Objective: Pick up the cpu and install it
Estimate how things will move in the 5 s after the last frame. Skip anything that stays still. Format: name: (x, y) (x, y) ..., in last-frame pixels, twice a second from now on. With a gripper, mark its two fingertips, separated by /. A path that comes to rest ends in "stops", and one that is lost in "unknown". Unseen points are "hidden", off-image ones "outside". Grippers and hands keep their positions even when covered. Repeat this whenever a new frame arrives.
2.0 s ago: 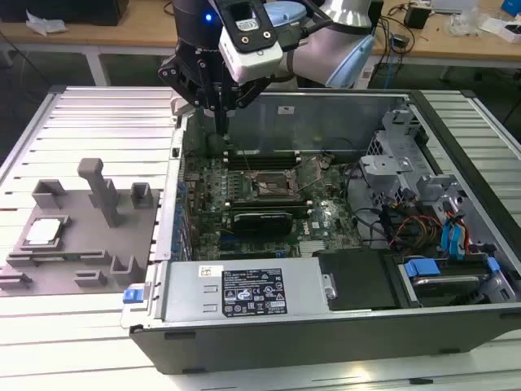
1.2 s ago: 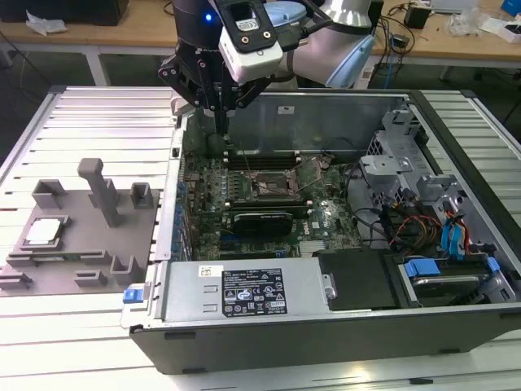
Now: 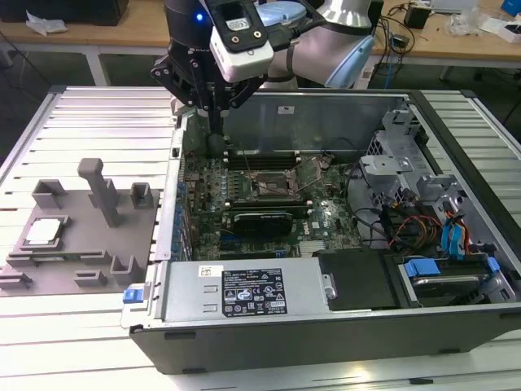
gripper: (217, 132)/(216, 132) (210, 132)/(210, 132) (204, 132)/(203, 132) (198, 132)/(198, 132) (193, 132)/(193, 132) (188, 132)/(188, 132) (183, 132)/(182, 132) (174, 132)/(174, 132) (166, 132)/(166, 132) (158, 132)/(158, 132) (151, 132)/(151, 132)

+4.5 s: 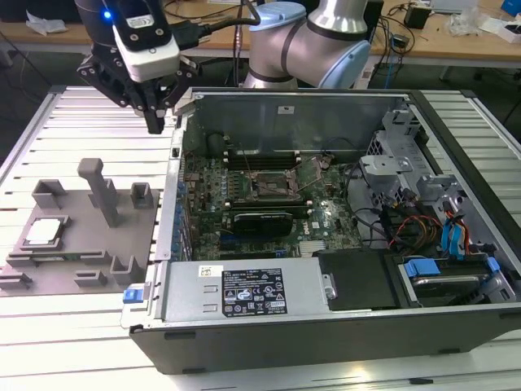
gripper: (158, 132)/(158, 132) (151, 132)/(151, 132) (144, 132)/(143, 132) (135, 132)/(134, 132) (125, 132)/(124, 132) (117, 132)/(116, 132) (108, 132)/(108, 132) (99, 132)/(99, 132) (90, 132)/(90, 132) (83, 132)/(82, 132) (72, 132)/(72, 132)

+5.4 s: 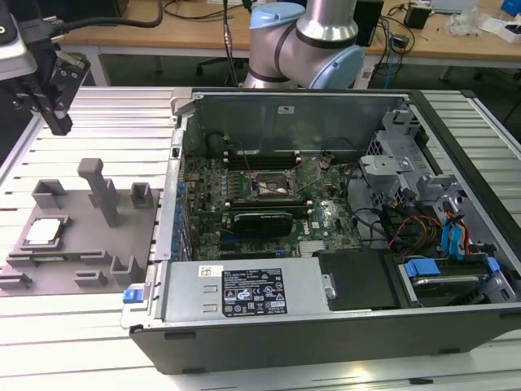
gripper: (65, 133)/(65, 133) (62, 137)/(61, 137) (54, 141)/(53, 141) (49, 144)/(48, 144) (45, 146)/(45, 146) (43, 148)/(42, 148) (43, 155)/(43, 155) (43, 160)/(43, 160) (43, 166)/(43, 166) (42, 172)/(41, 172) (41, 177)/(41, 177)

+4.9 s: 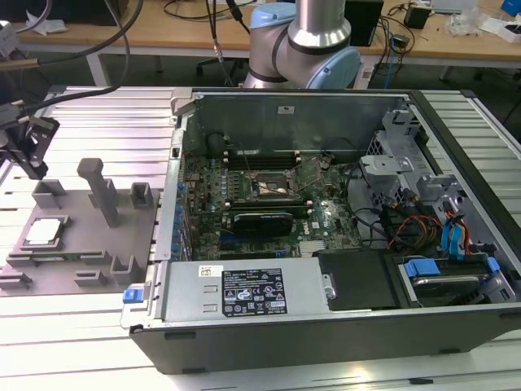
gripper: (41, 177)/(41, 177) (42, 177)/(41, 177) (41, 177)/(41, 177) (40, 178)/(39, 178) (38, 179)/(38, 179) (36, 181)/(36, 181) (34, 184)/(34, 184) (33, 187)/(32, 187) (33, 192)/(32, 192) (33, 198)/(33, 198) (33, 202)/(33, 202)

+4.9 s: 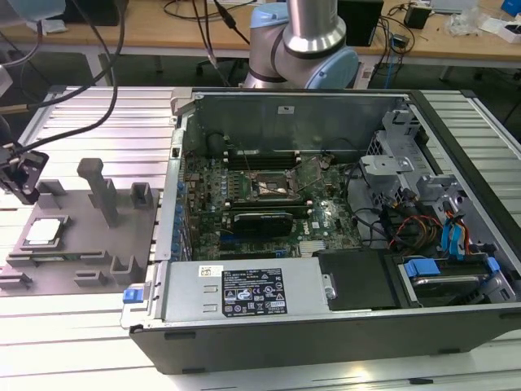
gripper: (33, 201)/(33, 201) (33, 206)/(33, 206) (33, 209)/(32, 209) (33, 213)/(33, 213) (34, 220)/(34, 220) (39, 226)/(39, 226) (43, 228)/(42, 228) (43, 228)/(42, 228) (46, 228)/(39, 228) (53, 228)/(31, 227) (57, 227)/(26, 227)

